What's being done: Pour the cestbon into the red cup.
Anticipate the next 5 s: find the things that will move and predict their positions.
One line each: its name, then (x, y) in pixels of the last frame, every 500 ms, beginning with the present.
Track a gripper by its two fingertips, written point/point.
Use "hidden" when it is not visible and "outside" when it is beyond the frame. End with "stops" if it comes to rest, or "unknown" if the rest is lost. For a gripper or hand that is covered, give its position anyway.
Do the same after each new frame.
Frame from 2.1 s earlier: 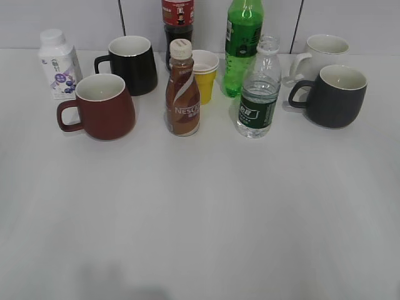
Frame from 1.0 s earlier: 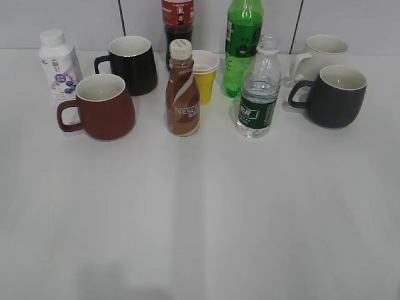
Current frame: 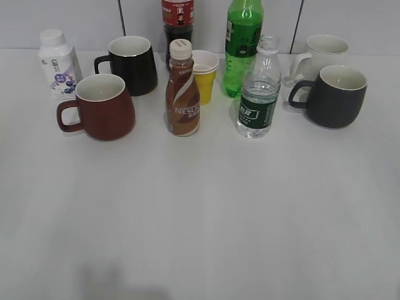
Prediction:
red mug: (100, 107) (100, 107) (100, 107) (100, 107) (100, 107) (100, 107) (100, 107) (100, 107) (100, 107) (99, 103) (98, 96)
robot's left gripper: outside outside outside outside outside/(11, 111) (23, 117)/(48, 119) (51, 114)/(69, 115) (54, 120)/(70, 122) (61, 109)/(75, 111) (75, 102)/(79, 102) (70, 92)/(74, 93)
robot's right gripper: outside outside outside outside (399, 65)/outside (353, 54)/(387, 48) (343, 57)/(376, 51) (343, 57)/(376, 51) (343, 58)/(376, 53) (342, 60)/(375, 54) (297, 85)/(327, 72)

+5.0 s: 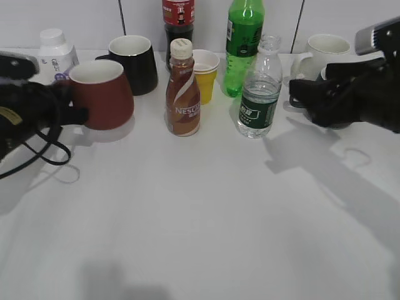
red mug: (97, 95) (92, 92) (94, 97) (113, 115) (171, 150) (202, 158) (213, 152) (212, 151) (218, 161) stops
clear water bottle with green label: (259, 89) (260, 89) (261, 86) (262, 82) (266, 77) (281, 57) (284, 57) (280, 66) (274, 75) (273, 77) (272, 80)
robot's left gripper: (67, 89)/(71, 89) (63, 83)/(66, 84) (63, 82)/(67, 84) (86, 92)/(89, 94) (148, 118)/(151, 120) (180, 124)/(183, 126) (187, 117)/(190, 119) (187, 117)/(189, 119) (201, 128)/(203, 130) (197, 124)/(200, 127) (197, 124)/(200, 127)
robot's right gripper: (294, 88)/(325, 74) (264, 111)/(291, 99) (247, 107)/(270, 93) (237, 98)/(254, 86) (239, 95)/(257, 82) (261, 81)/(276, 54) (265, 63)/(279, 32) (259, 75)/(266, 41) (256, 89)/(256, 55) (257, 90)/(254, 58) (258, 84)/(254, 52)

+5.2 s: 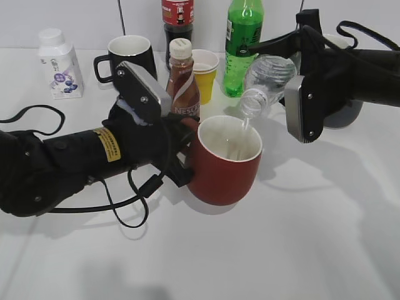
red mug: (220, 160) (223, 164) (225, 167) (225, 167) (224, 168) (224, 169) (224, 168) (222, 159) (205, 137) (154, 109) (97, 85)
clear water bottle with green label: (272, 81) (272, 77) (273, 74) (273, 70) (273, 69) (273, 69) (273, 66) (275, 62) (273, 39) (278, 27) (286, 25)
robot's left gripper: (197, 124)/(200, 127) (201, 128)/(204, 131) (205, 128)/(207, 131) (205, 128)/(207, 131) (205, 128)/(207, 131) (205, 128)/(207, 131) (205, 128)/(207, 131) (198, 121)/(201, 124) (187, 107)/(190, 109) (114, 80)/(117, 82) (58, 71)/(62, 72)
robot's right gripper: (258, 81)/(253, 49) (259, 72)/(256, 41) (260, 68)/(255, 38) (259, 62)/(255, 30) (259, 61)/(255, 30) (259, 60)/(255, 30) (259, 59)/(255, 28) (256, 68)/(257, 35) (240, 53)/(258, 25) (254, 24)/(278, 9) (256, 35)/(279, 24)

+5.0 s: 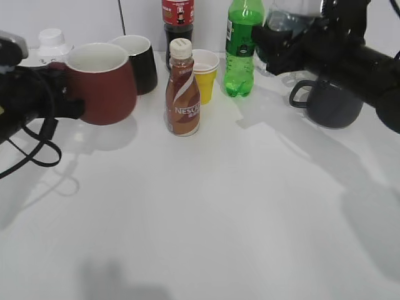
red mug: (97, 84) (97, 93) (105, 100) stops
clear water bottle with green label: (287, 24) (282, 36) (281, 44) (276, 62) (264, 81) (263, 84) stops
robot's left gripper: (61, 70)/(65, 71) (63, 82)/(67, 83) (75, 91)/(78, 92) (59, 98)/(76, 101) (50, 87)/(71, 89) (44, 83)/(65, 84) (26, 99)/(47, 99) outside/(0, 179) outside outside outside
robot's right gripper: (256, 33)/(279, 23) (254, 46)/(277, 35) (254, 56)/(276, 45) (249, 77)/(269, 67) (239, 97)/(257, 86) (236, 107)/(261, 95) (253, 124)/(280, 113) (268, 141)/(296, 131) (281, 130)/(310, 118) (388, 145)/outside (399, 214)/outside

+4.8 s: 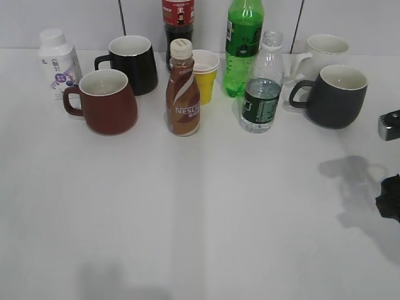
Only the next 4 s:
robot's right gripper: (390, 207)/outside outside outside outside outside outside outside stops

